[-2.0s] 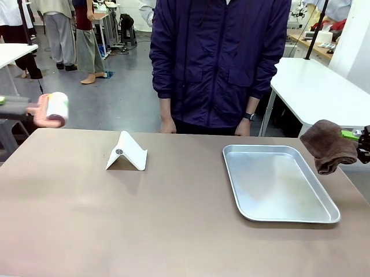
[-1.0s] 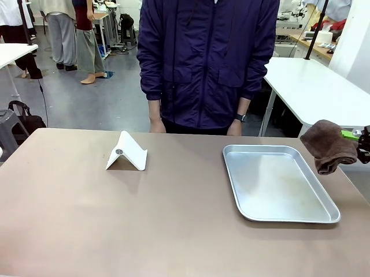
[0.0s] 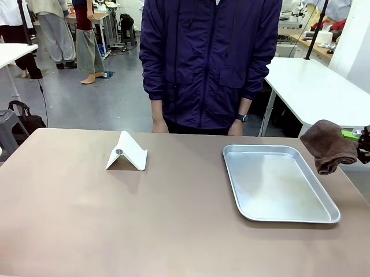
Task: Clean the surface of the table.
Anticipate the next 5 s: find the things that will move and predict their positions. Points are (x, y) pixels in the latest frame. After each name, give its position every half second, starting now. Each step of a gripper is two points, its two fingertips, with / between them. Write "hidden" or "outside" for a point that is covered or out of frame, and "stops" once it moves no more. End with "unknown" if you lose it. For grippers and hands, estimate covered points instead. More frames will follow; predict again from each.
pink lint roller with black handle: hidden hidden hidden (55, 136) (109, 136) (119, 138) (128, 140) (135, 142) (134, 142) (133, 146) (132, 146)
brown cloth: (329, 145) (326, 144) (310, 141) (248, 136) (208, 147) (205, 152) (202, 156) (199, 161) (197, 167) (198, 173) (198, 173)
robot's left gripper: outside outside outside (10, 114)/(10, 122) (100, 121)/(96, 126) (126, 128)/(120, 131) (124, 123)/(119, 127) (125, 125)/(120, 128) (125, 125)/(120, 128) (125, 131)/(120, 134) (124, 130)/(119, 133)
robot's right gripper: (339, 137)/(341, 135) (339, 137)/(341, 135) (322, 133)/(323, 130) (253, 126)/(253, 124) (205, 145)/(204, 143) (200, 161)/(199, 159) (202, 153)/(201, 151) (202, 153)/(201, 151) (198, 160)/(197, 158) (199, 165)/(198, 164) (199, 166)/(198, 164)

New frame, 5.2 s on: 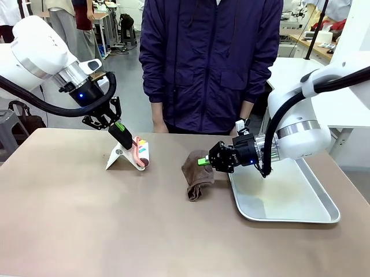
brown cloth: (198, 173) (198, 174) (199, 175) (202, 176) (206, 175) (211, 178) stops
robot's left gripper: (124, 131)/(119, 134) (129, 127)/(112, 138) (126, 125)/(107, 137) (118, 118)/(96, 132) (103, 118)/(82, 134) (86, 122)/(66, 139) (81, 129)/(63, 147) (59, 115)/(59, 139) (20, 115)/(35, 144) (26, 110)/(40, 138) (26, 111)/(39, 139)
robot's right gripper: (199, 166)/(198, 164) (202, 170)/(198, 161) (205, 174)/(197, 158) (206, 174)/(196, 157) (213, 167)/(191, 159) (232, 155)/(209, 146) (246, 169)/(232, 149) (301, 153)/(306, 128) (322, 164)/(335, 140) (318, 163)/(330, 139) (318, 163)/(330, 139)

